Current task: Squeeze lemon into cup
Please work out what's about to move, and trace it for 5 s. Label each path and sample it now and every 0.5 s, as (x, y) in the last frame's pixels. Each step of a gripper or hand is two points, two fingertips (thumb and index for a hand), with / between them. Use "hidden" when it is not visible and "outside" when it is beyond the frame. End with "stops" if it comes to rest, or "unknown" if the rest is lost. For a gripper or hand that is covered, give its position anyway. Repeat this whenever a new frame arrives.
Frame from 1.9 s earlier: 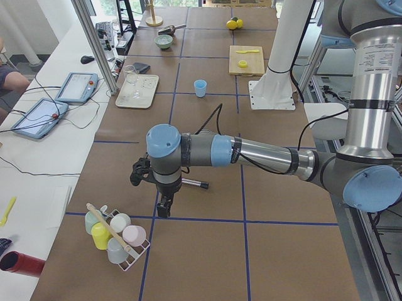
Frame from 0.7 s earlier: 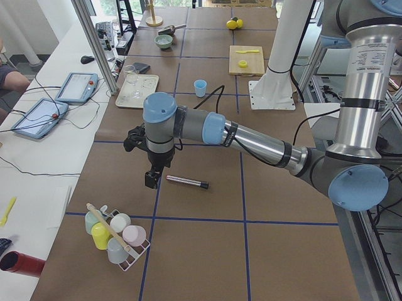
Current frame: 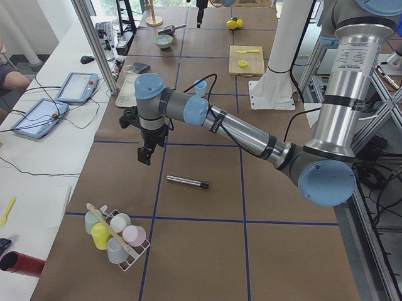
robot's left gripper: (148, 164)/(161, 147) (147, 158)/(160, 142) (151, 151)/(162, 136) (153, 157)/(163, 142) stops
robot's right gripper: (199, 30)/(201, 25) (216, 49)/(217, 44) (229, 61)/(230, 54) (235, 63)/(235, 56) (237, 65)/(237, 57) (239, 66)/(238, 59) stops

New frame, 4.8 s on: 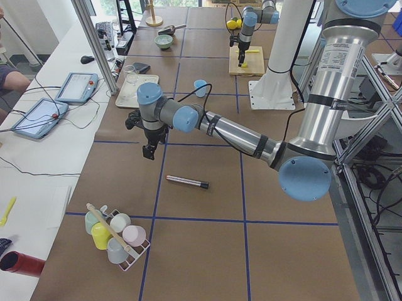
lemon slice: (243, 63) (242, 63) (242, 63) (242, 63) (242, 63) (241, 63) (239, 63) (238, 63) (235, 62) (233, 60) (230, 61)
lemon slice: (242, 63) (242, 63) (242, 63) (242, 63) (242, 63) (242, 63) (240, 63) (238, 63) (235, 62) (233, 60) (230, 60)
robot's right gripper: (239, 67)/(239, 60) (242, 67)/(242, 60) (244, 68)/(243, 61) (244, 68)/(243, 61) (243, 68)/(242, 61) (243, 67)/(242, 62) (242, 66)/(241, 61) (238, 62)/(238, 60) (235, 60)/(235, 58) (233, 58)/(233, 56) (230, 58)/(230, 57)

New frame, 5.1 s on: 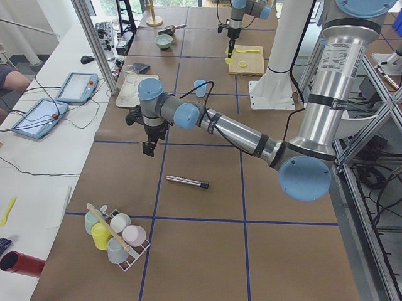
lemon slice: (229, 61) (220, 63) (208, 70) (200, 75) (198, 78) (197, 80) (198, 82) (199, 83) hidden hidden hidden
lemon slice: (229, 60) (221, 62) (209, 68) (202, 72) (200, 74) (207, 76) (220, 79) (228, 79) (227, 77) stops
robot's left gripper: (152, 156)/(163, 141) (152, 156)/(163, 141) (152, 156)/(163, 141) (152, 156)/(163, 141) (152, 156)/(163, 141) (152, 156)/(163, 141) (152, 156)/(163, 141) (152, 156)/(163, 141) (152, 157)/(163, 142) (155, 166)/(164, 151) (164, 177)/(174, 163)
robot's right gripper: (229, 59)/(230, 57) (221, 61)/(221, 59) (207, 68)/(208, 66) (198, 76)/(199, 75) (196, 78)/(198, 76) (196, 79)/(198, 76) (197, 80)/(200, 77) (198, 81)/(201, 76) (197, 80)/(200, 75) (192, 66)/(195, 59) (189, 44)/(190, 37)

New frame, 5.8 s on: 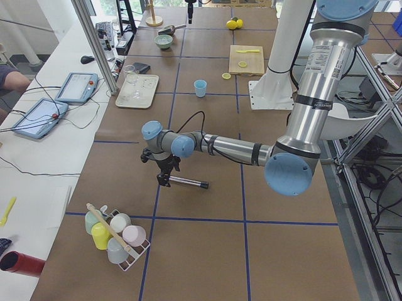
steel muddler with black tip: (187, 182) (187, 182) (187, 182) (182, 173) (172, 157) (162, 140) (164, 107) (167, 77) (176, 70) (185, 62) (191, 62)
robot's left gripper: (169, 186)/(178, 172) (172, 186)/(180, 172) (175, 185)/(182, 173) (178, 182)/(180, 177) (169, 166)/(172, 162) (151, 135)/(154, 132) (156, 101)/(159, 98) (158, 73)/(161, 70) (162, 56)/(165, 53) (176, 55)/(178, 51) (192, 59)/(194, 56)
robot's right gripper: (190, 25)/(190, 19) (190, 23)/(190, 18) (190, 23)/(190, 17) (190, 23)/(190, 17) (190, 22)/(190, 17) (191, 22)/(191, 17) (192, 22)/(193, 16) (194, 18)/(195, 13) (199, 12)/(199, 6) (202, 4)/outside (203, 2)/outside

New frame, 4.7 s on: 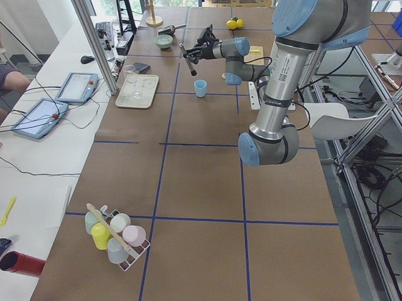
steel muddler with black tip: (188, 60) (192, 64) (196, 68) (198, 72) (198, 76) (197, 72) (196, 63) (196, 65) (195, 85) (202, 103) (205, 122)
robot's left gripper: (182, 56)/(184, 53) (194, 61)/(196, 57) (196, 64)/(197, 61) (195, 71)/(197, 68) (195, 74)/(197, 71) (196, 70)/(197, 67) (194, 53)/(196, 50) (190, 57)/(192, 54) (189, 79)/(192, 76) (195, 108)/(196, 103) (202, 131)/(202, 128)

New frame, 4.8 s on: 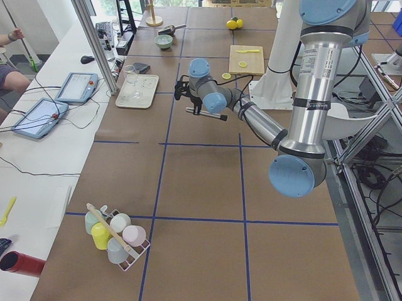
steel muddler with black tip: (207, 114) (201, 136) (196, 157) (195, 160) (194, 162) (193, 163) (193, 164) (193, 164) (193, 164) hidden hidden
human hand: (18, 29)/(23, 34) (18, 30)/(22, 34) (17, 31)/(21, 34) (18, 31)/(22, 34) (17, 30)/(22, 34) (17, 30)/(21, 34) (17, 30)/(22, 34) (18, 31)/(22, 35) (21, 36)/(26, 40) (24, 38)/(28, 42) (26, 40)/(30, 45)
robot's left gripper: (202, 124)/(202, 120) (197, 145)/(198, 142) (188, 157)/(189, 154) (186, 161)/(187, 158) (184, 162)/(185, 159) (184, 165)/(185, 161) (181, 166)/(183, 154) (158, 153)/(163, 140) (146, 184)/(156, 166) (165, 220)/(173, 197) (172, 228)/(179, 204)

